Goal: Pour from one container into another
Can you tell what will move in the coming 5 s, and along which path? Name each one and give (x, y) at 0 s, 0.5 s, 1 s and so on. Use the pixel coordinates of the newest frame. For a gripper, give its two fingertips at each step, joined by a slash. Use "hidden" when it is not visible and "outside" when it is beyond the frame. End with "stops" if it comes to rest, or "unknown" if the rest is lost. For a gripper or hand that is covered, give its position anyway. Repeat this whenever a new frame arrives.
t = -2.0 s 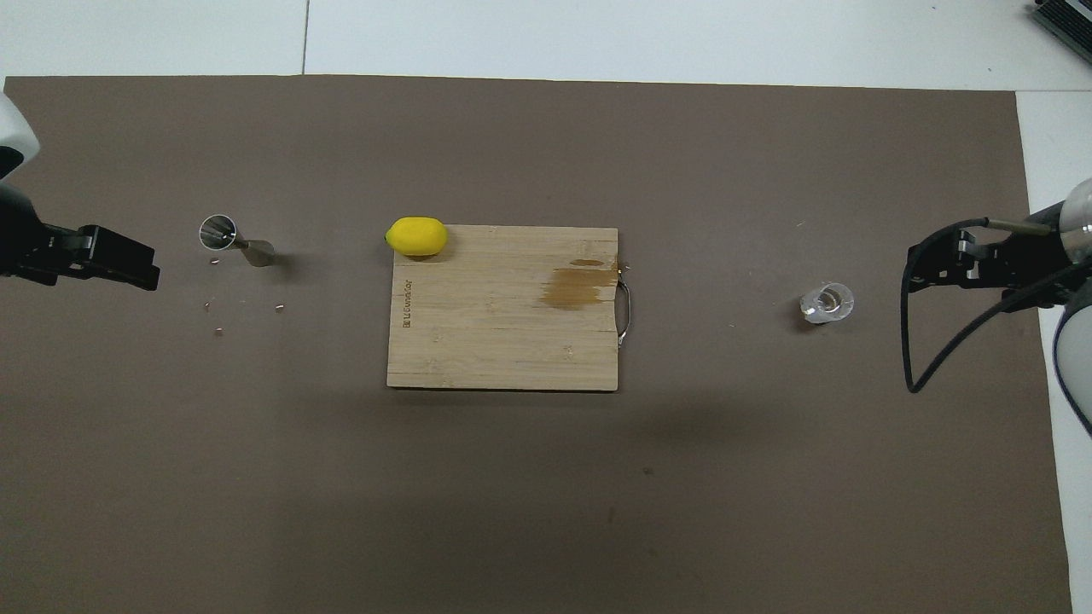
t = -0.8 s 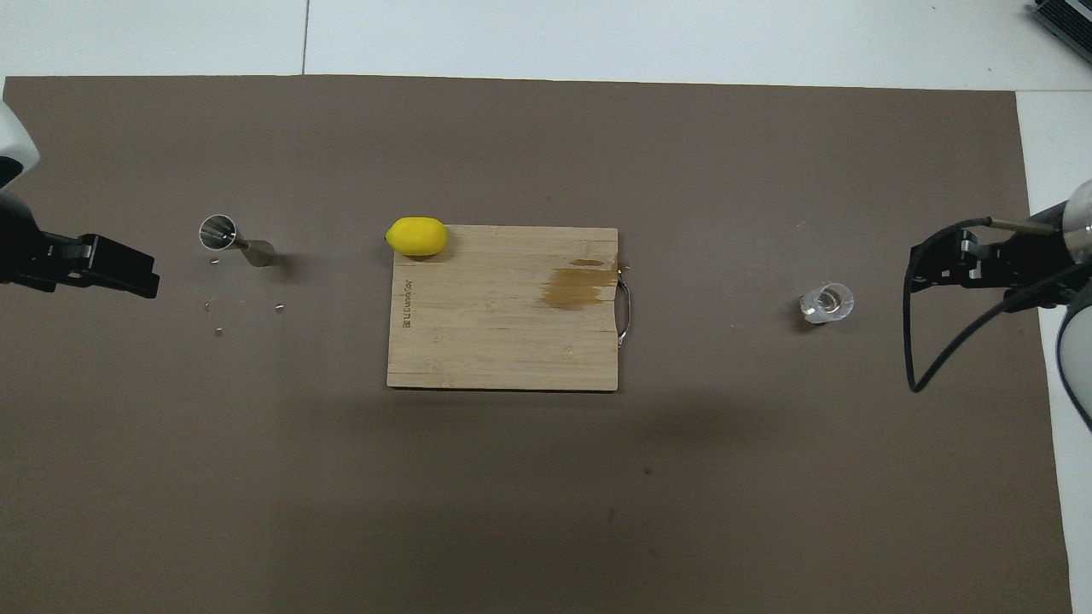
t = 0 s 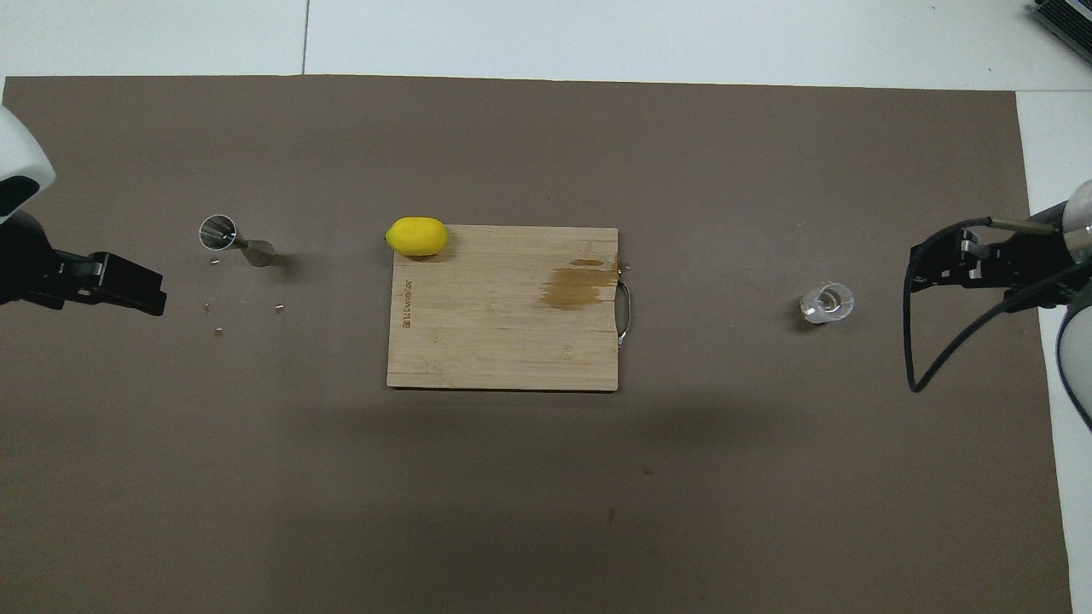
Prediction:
metal jigger: (225, 237) (225, 237) (225, 237) (225, 237) (225, 237) (225, 237) (225, 237) (225, 237) (226, 237) (229, 240) (254, 243)
robot's left gripper: (166, 310)/(72, 309) (186, 283)/(109, 310) (175, 216)/(148, 287) (155, 209)/(168, 278) (167, 217)/(192, 274) (182, 214)/(208, 271) (194, 216)/(222, 271) (207, 216)/(235, 269) (207, 215)/(235, 266) (222, 224)/(238, 253) (246, 225)/(259, 255)
robot's right gripper: (1005, 300)/(913, 282) (1005, 300)/(913, 282) (1007, 301)/(914, 282) (1005, 309)/(917, 275) (968, 316)/(912, 251) (925, 310)/(895, 242) (892, 315)/(877, 253) (872, 326)/(858, 269) (843, 330)/(833, 274) (840, 335)/(828, 279) (836, 341)/(822, 286)

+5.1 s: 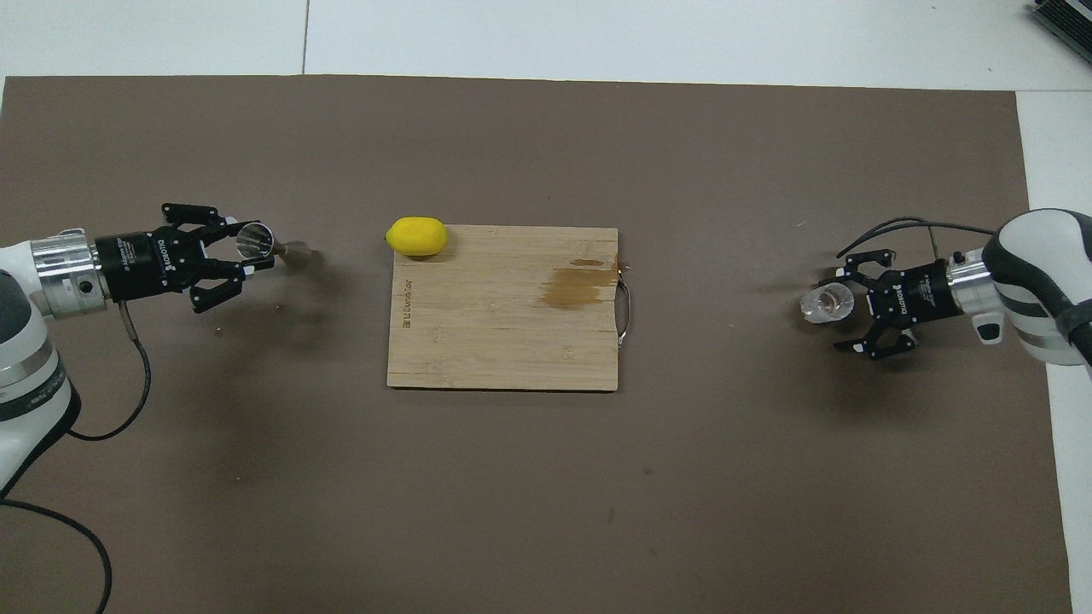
metal jigger: (261, 244) (327, 242) (418, 247) (547, 278) (577, 290) stops
small clear glass: (826, 305) (826, 305) (826, 305) (826, 305) (826, 305) (821, 294) (776, 268) (724, 246) (675, 239) (641, 249) (619, 263)
robot's left gripper: (257, 226)/(269, 256) (347, 223)/(354, 259) (496, 233)/(509, 268) (547, 262)/(567, 292) (570, 272)/(589, 301) (577, 274)/(595, 304) (571, 269)/(596, 311) (574, 260)/(607, 319) (560, 247)/(587, 313) (503, 233)/(506, 307) (471, 234)/(438, 297)
robot's right gripper: (835, 342)/(821, 286) (829, 340)/(817, 284) (821, 337)/(809, 281) (817, 335)/(806, 284) (813, 329)/(805, 290) (810, 316)/(804, 286) (759, 289)/(754, 256) (712, 271)/(710, 238) (668, 262)/(667, 228) (639, 273)/(635, 239) (625, 287)/(617, 253)

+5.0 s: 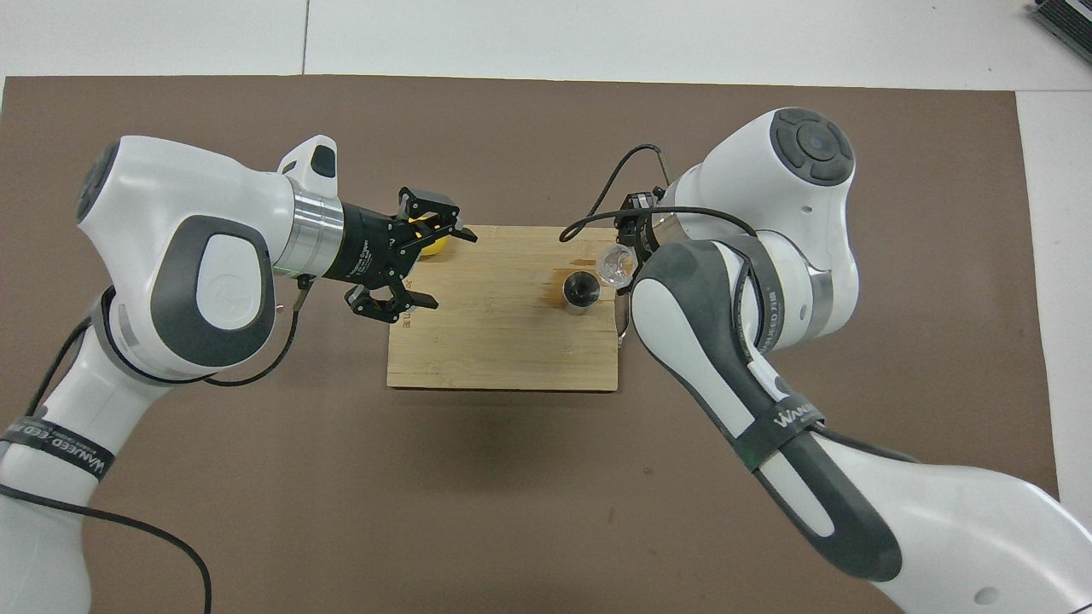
small clear glass: (618, 264) (607, 275) (606, 280) (605, 283) (603, 286) (602, 286) (602, 285) (602, 278) (604, 273) (633, 261) (700, 259)
robot's left gripper: (467, 235)/(431, 296) (389, 233)/(333, 272) (253, 246)/(182, 258) (189, 272)/(104, 278) (186, 288)/(96, 292) (176, 302)/(84, 302) (150, 305)/(52, 306) stops
robot's right gripper: (625, 288)/(616, 254) (624, 293)/(613, 261) (627, 294)/(613, 263) (627, 296)/(611, 265) (631, 295)/(615, 265) (627, 296)/(610, 266) (627, 293)/(611, 263) (625, 290)/(610, 259) (623, 291)/(609, 258) (635, 282)/(625, 249) (690, 279)/(682, 246)

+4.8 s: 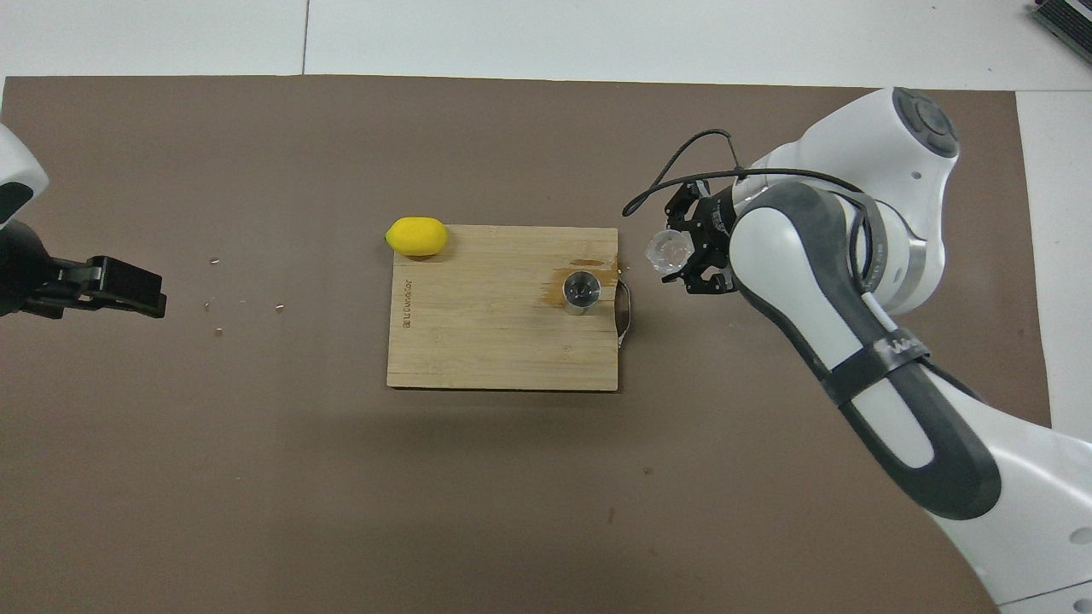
small clear glass: (671, 251) (759, 277) (814, 306) (816, 310) (839, 318) (862, 321) (862, 321) (862, 321) hidden (862, 321) (862, 321)
robot's right gripper: (667, 276)/(659, 243) (741, 296)/(734, 265) (800, 323)/(792, 293) (801, 329)/(792, 299) (826, 335)/(819, 305) (858, 344)/(850, 297) (910, 342)/(893, 281) (882, 348)/(838, 297) (803, 349)/(740, 314) (896, 315)/(819, 288) (1021, 293)/(927, 263)

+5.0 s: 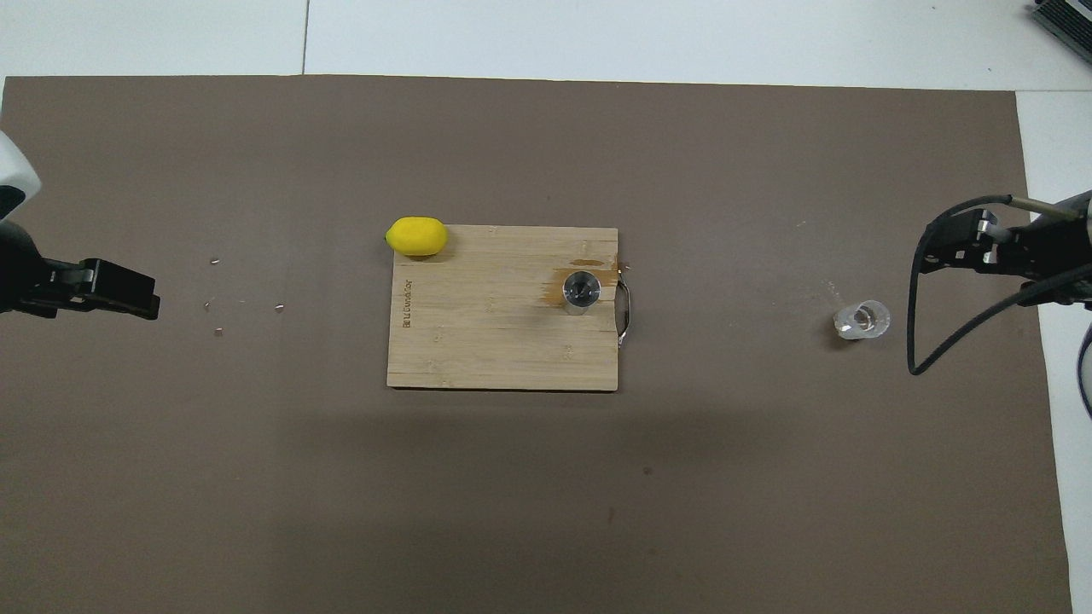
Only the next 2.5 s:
robot's left gripper: (147, 306)/(51, 306) (147, 306)/(51, 306) (147, 306)/(51, 306) (147, 306)/(51, 306) (147, 306)/(51, 306) (146, 284)/(49, 284)
robot's right gripper: (1024, 293)/(930, 263) (1040, 302)/(948, 275) (1018, 302)/(927, 281) (1012, 303)/(921, 284) (1008, 302)/(917, 284) (1000, 296)/(908, 281)

